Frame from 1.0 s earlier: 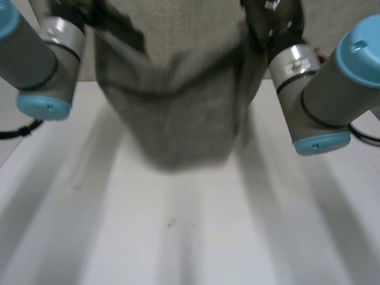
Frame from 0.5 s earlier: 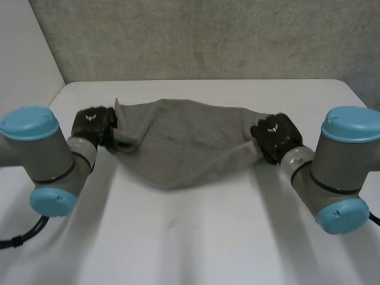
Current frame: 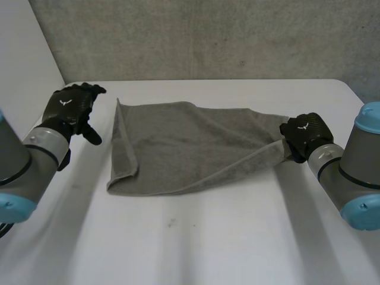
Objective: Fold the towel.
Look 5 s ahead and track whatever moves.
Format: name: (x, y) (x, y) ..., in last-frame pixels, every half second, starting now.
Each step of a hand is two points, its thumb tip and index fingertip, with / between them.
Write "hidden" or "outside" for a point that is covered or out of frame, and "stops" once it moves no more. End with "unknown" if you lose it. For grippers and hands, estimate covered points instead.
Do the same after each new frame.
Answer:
left robot hand: (99, 142)/(105, 91) (91, 151)/(103, 107) (84, 160)/(102, 123) (77, 169)/(100, 138) (103, 194)/(121, 170) (103, 199)/(122, 176) (105, 192)/(121, 171) (101, 183)/(114, 166) (93, 186)/(107, 165) (93, 189)/(107, 169) (90, 179)/(99, 169)
right robot hand: (293, 157)/(285, 138) (293, 158)/(285, 139) (293, 158)/(285, 139) (293, 159)/(286, 140) (295, 156)/(287, 137) (294, 159)/(287, 140) (294, 160)/(286, 141) (294, 162)/(286, 142) (294, 162)/(285, 143) (293, 164)/(284, 145) (295, 165)/(285, 147)

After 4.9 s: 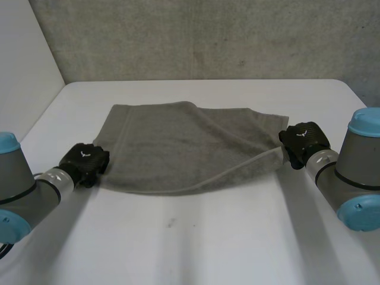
grey towel: (184, 147) (192, 145) (203, 175) (213, 82) (191, 122) (198, 146) (199, 147) (201, 162) (204, 171) (200, 152) (199, 150)
left robot hand: (94, 182)/(102, 172) (77, 167)/(85, 157) (80, 202)/(90, 192) (77, 49)/(84, 37) (90, 123)/(96, 118) (90, 151)/(97, 141) (91, 156)/(99, 145) (81, 193)/(90, 181) (78, 210)/(89, 197) (99, 144)/(107, 133) (107, 124)/(121, 92)
right robot hand: (293, 164)/(284, 146) (305, 169)/(292, 150) (322, 208)/(304, 192) (340, 39)/(334, 21) (290, 138)/(277, 119) (294, 195)/(275, 162) (295, 202)/(283, 173) (324, 209)/(308, 187) (341, 193)/(325, 177) (302, 135)/(294, 122) (298, 118)/(288, 84)

